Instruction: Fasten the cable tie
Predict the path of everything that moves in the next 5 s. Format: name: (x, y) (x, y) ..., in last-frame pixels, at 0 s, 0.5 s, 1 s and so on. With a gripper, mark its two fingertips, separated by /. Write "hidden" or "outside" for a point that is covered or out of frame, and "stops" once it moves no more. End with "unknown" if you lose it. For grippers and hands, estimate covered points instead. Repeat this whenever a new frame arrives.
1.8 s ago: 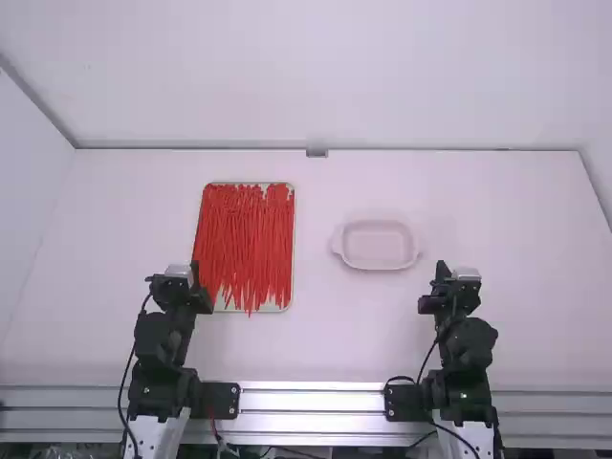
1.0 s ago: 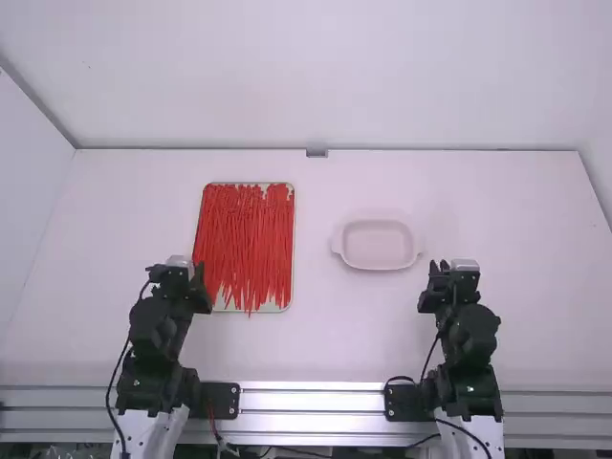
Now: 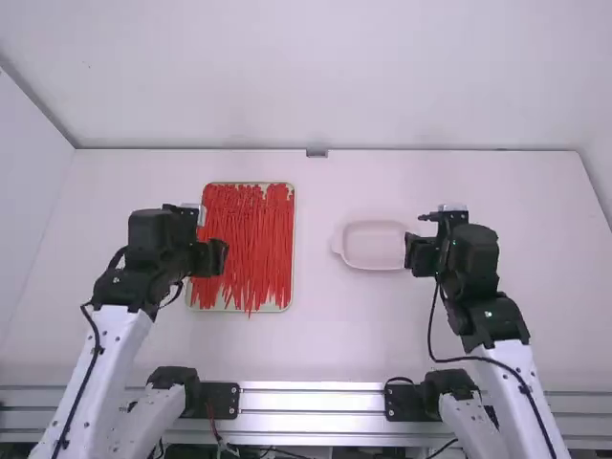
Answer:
robot's left gripper: (198, 246)/(228, 247) (199, 236)/(236, 236) (207, 233)/(244, 232) (193, 230)/(233, 227) (196, 210)/(235, 206) (213, 191)/(249, 188) (215, 196)/(250, 193) (215, 207)/(249, 204) (221, 215)/(246, 212) (226, 211)/(243, 209) (225, 212)/(241, 211)
robot's right gripper: (406, 235)/(440, 234) (387, 221)/(429, 215) (382, 215)/(425, 210) (375, 216)/(417, 209) stops

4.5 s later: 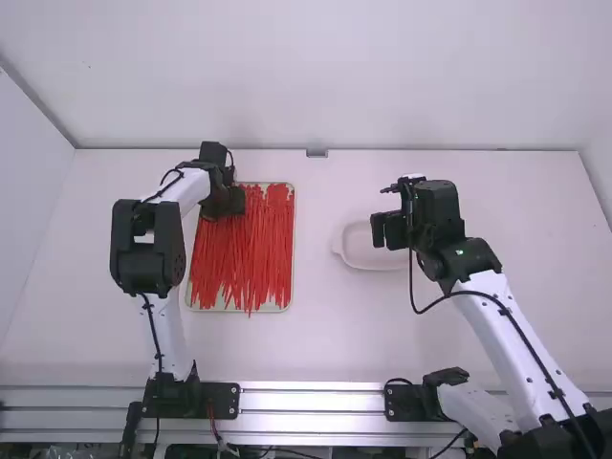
red cable tie: (219, 243) (219, 243) (219, 243) (219, 243) (219, 243) (220, 242) (220, 239) (221, 237) (224, 198) (207, 211) (206, 233)
robot's left gripper: (226, 211)/(243, 209) (225, 212)/(241, 211) (225, 210)/(241, 209) (224, 210)/(234, 208) (224, 209)/(230, 208) (227, 209)/(228, 209) (227, 205)/(228, 205) (228, 192)/(229, 191) (209, 136)/(210, 136) (185, 128)/(187, 128) (176, 178)/(178, 178)
robot's right gripper: (372, 220)/(414, 211) (372, 220)/(414, 211) (372, 220)/(414, 211) (373, 219)/(415, 211) (373, 219)/(415, 211) (373, 219)/(415, 211) (373, 219)/(415, 211) (373, 219)/(415, 211) (373, 220)/(415, 211) (367, 220)/(408, 209) (339, 225)/(375, 208)

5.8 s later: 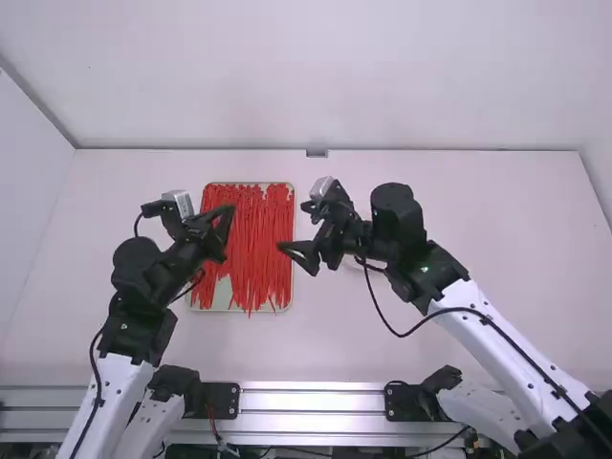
red cable tie: (253, 255) (260, 251) (267, 247) (278, 242) (305, 227) (317, 214) (314, 207) (306, 207) (300, 212) stops
robot's left gripper: (232, 206)/(233, 206) (241, 193)/(242, 193) (248, 192)/(248, 192) (247, 190)/(253, 192) (240, 185)/(263, 203) (247, 160)/(252, 204) (280, 153)/(275, 193) (284, 144)/(279, 181) (298, 154)/(294, 176) (300, 163)/(298, 173) (300, 168)/(299, 171)
robot's right gripper: (278, 245)/(301, 208) (263, 242)/(290, 204) (252, 235)/(276, 210) (270, 217)/(270, 217) (287, 207)/(287, 207) (304, 201)/(304, 201) (299, 188)/(299, 188) (293, 196)/(293, 196) (286, 200)/(286, 200) stops

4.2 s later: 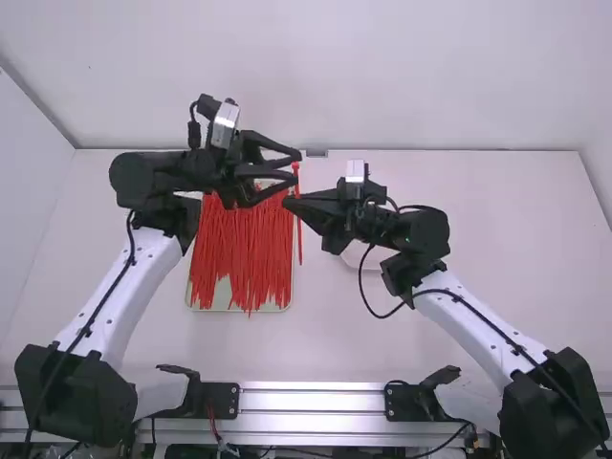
red cable tie: (298, 213) (298, 214) (298, 215) (295, 211) (281, 197) (274, 204) (276, 214) (279, 220) (282, 225) (287, 228) (287, 228)
robot's left gripper: (300, 156)/(297, 177) (300, 165)/(299, 171) (303, 173)/(303, 173) (302, 172)/(302, 172) (279, 151)/(279, 151) (272, 151)/(272, 151) (274, 160)/(274, 160) (272, 157)/(272, 157) (277, 161)/(277, 161) (283, 166)/(283, 166) (284, 166)/(284, 166)
robot's right gripper: (286, 200)/(286, 200) (286, 200)/(286, 200) (286, 200)/(286, 200) (284, 214)/(288, 190) (299, 215)/(309, 170) (304, 235)/(311, 178) (311, 265)/(305, 210) (320, 272)/(314, 227) (309, 283)/(305, 252) (294, 285)/(292, 259) (291, 275)/(290, 268)

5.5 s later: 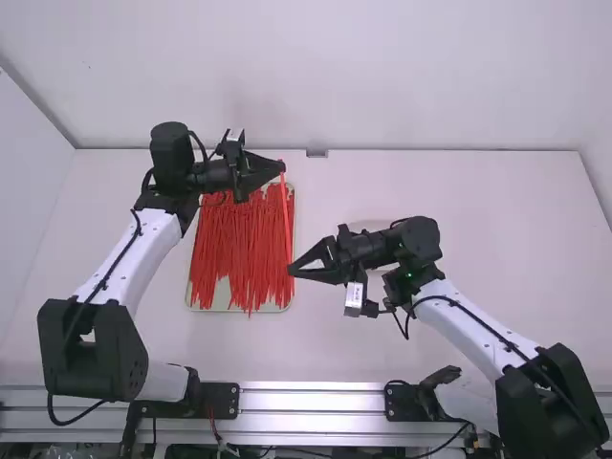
red cable tie: (288, 229) (288, 229) (289, 229) (291, 228) (291, 224) (291, 220) (291, 219) (292, 210) (293, 198) (287, 195) (281, 193)
robot's left gripper: (285, 167)/(285, 167) (285, 167)/(285, 167) (287, 168)/(287, 168) (292, 170)/(292, 170) (292, 169)/(292, 169) (292, 167)/(292, 167) (292, 168)/(292, 168) (292, 168)/(292, 168) (294, 161)/(294, 161) (293, 157)/(293, 157) (282, 160)/(282, 160)
robot's right gripper: (290, 270)/(290, 270) (290, 270)/(290, 270) (289, 266)/(289, 266) (289, 264)/(289, 264) (288, 256)/(288, 256) (287, 254)/(287, 254) (287, 257)/(287, 257) (288, 256)/(288, 256) (294, 224)/(294, 224) (294, 207)/(294, 207) (273, 213)/(273, 213)

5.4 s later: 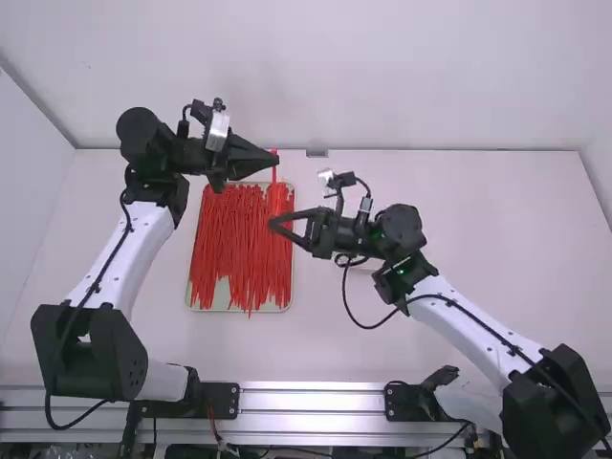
red cable tie: (274, 193) (273, 204) (272, 208) (269, 216) (266, 210) (267, 209) (269, 208) (270, 208) (270, 208) (271, 207) (274, 204)
robot's left gripper: (278, 159)/(278, 159) (279, 174)/(279, 174) (278, 178)/(278, 178) (274, 193)/(274, 193) (269, 183)/(269, 183) (270, 184)/(270, 184) (275, 187)/(275, 187) stops
robot's right gripper: (271, 223)/(271, 223) (263, 231)/(263, 231) (260, 234)/(260, 234) (261, 233)/(261, 233) (261, 236)/(261, 236) (261, 234)/(261, 234) (262, 227)/(262, 227) (262, 226)/(262, 226) (262, 226)/(262, 226) (266, 222)/(266, 222) (270, 216)/(270, 216)

